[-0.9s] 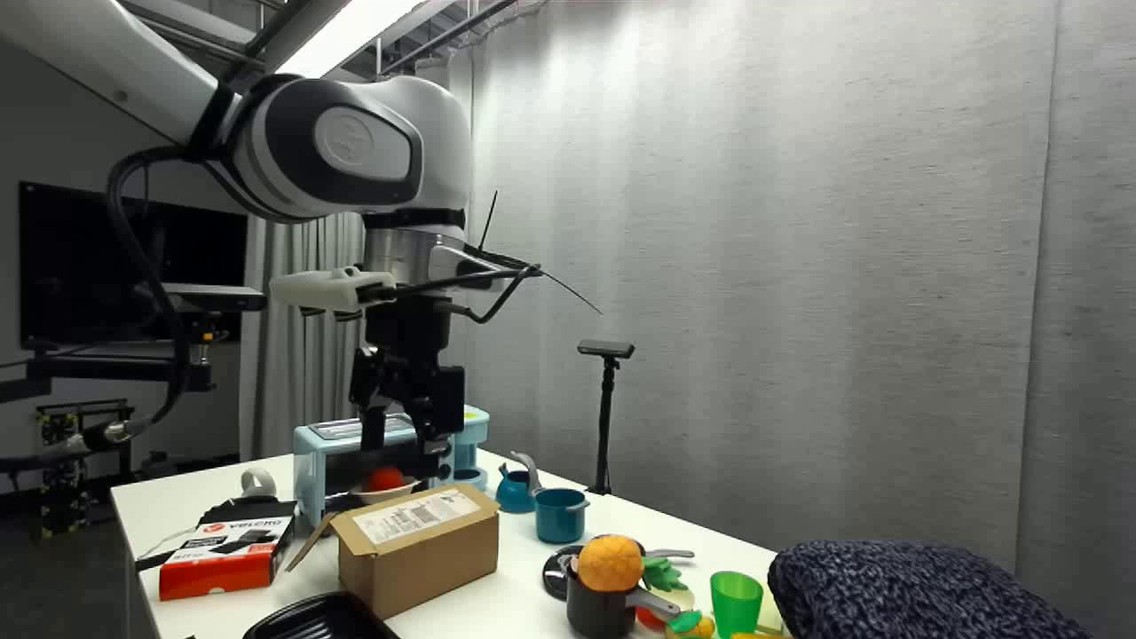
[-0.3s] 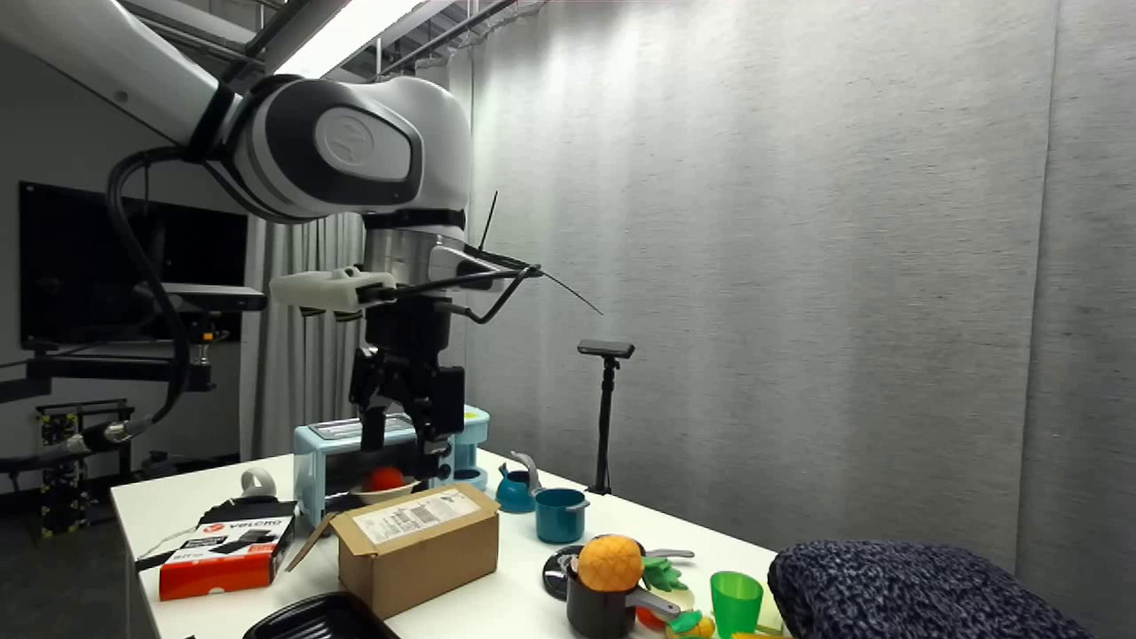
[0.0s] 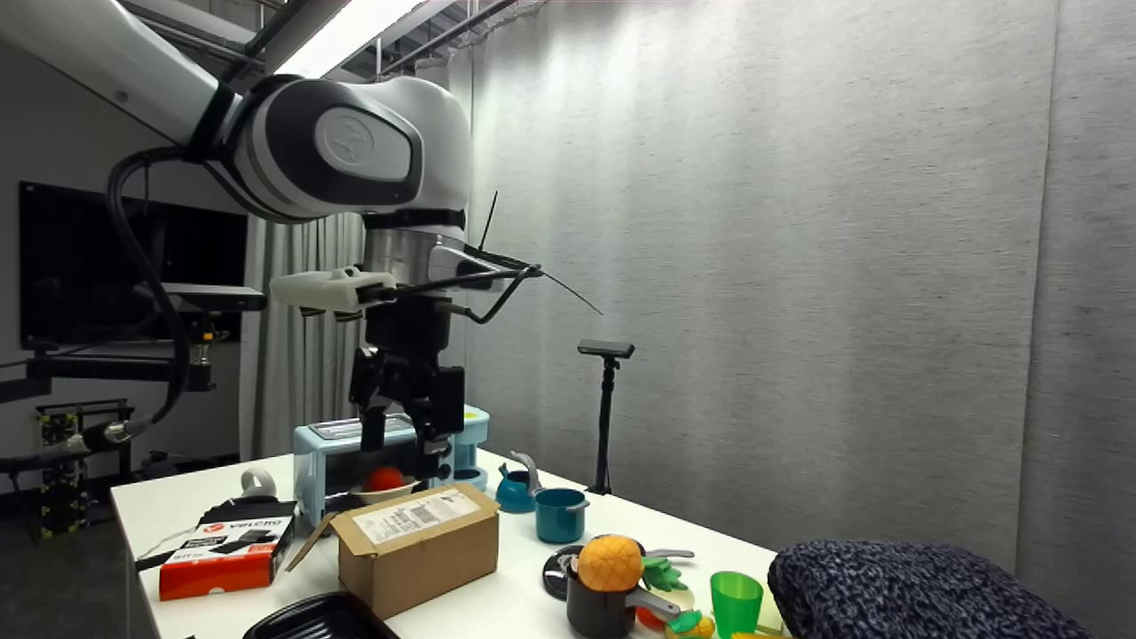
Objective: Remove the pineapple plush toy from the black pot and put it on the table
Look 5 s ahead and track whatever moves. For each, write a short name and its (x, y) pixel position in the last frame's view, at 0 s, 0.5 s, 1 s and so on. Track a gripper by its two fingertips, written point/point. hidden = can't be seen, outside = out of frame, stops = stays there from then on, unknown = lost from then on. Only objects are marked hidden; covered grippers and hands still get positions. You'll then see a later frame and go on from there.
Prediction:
gripper: (427, 475)/(377, 452) (488, 471)/(438, 455) (591, 466)/(541, 454) (589, 468)/(539, 455) (614, 477)/(575, 457) (636, 496)/(598, 474) (635, 500)/(601, 473) (614, 517)/(587, 485) (651, 536)/(617, 506) (638, 546)/(607, 515) (638, 561)/(608, 529)

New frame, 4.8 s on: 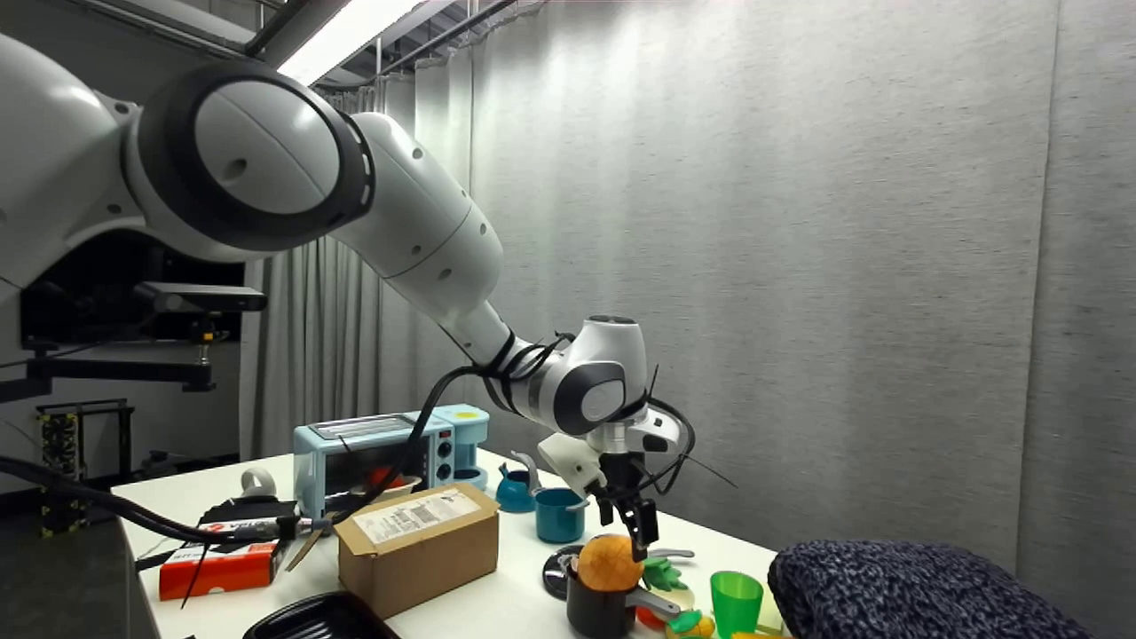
pineapple plush toy: (621, 566) (616, 565) (591, 533) (563, 499) (536, 465) (523, 469) (509, 472) (441, 512) (389, 543) (371, 568) (366, 598)
gripper: (639, 559)/(608, 526) (627, 563)/(599, 532) (613, 574)/(598, 560) (593, 517)/(589, 514) (532, 461)/(527, 458) (527, 446)/(521, 444) (506, 467)/(500, 465) (395, 536)/(389, 533) (380, 540)/(374, 537) (360, 552)/(353, 549) (358, 595)/(352, 592)

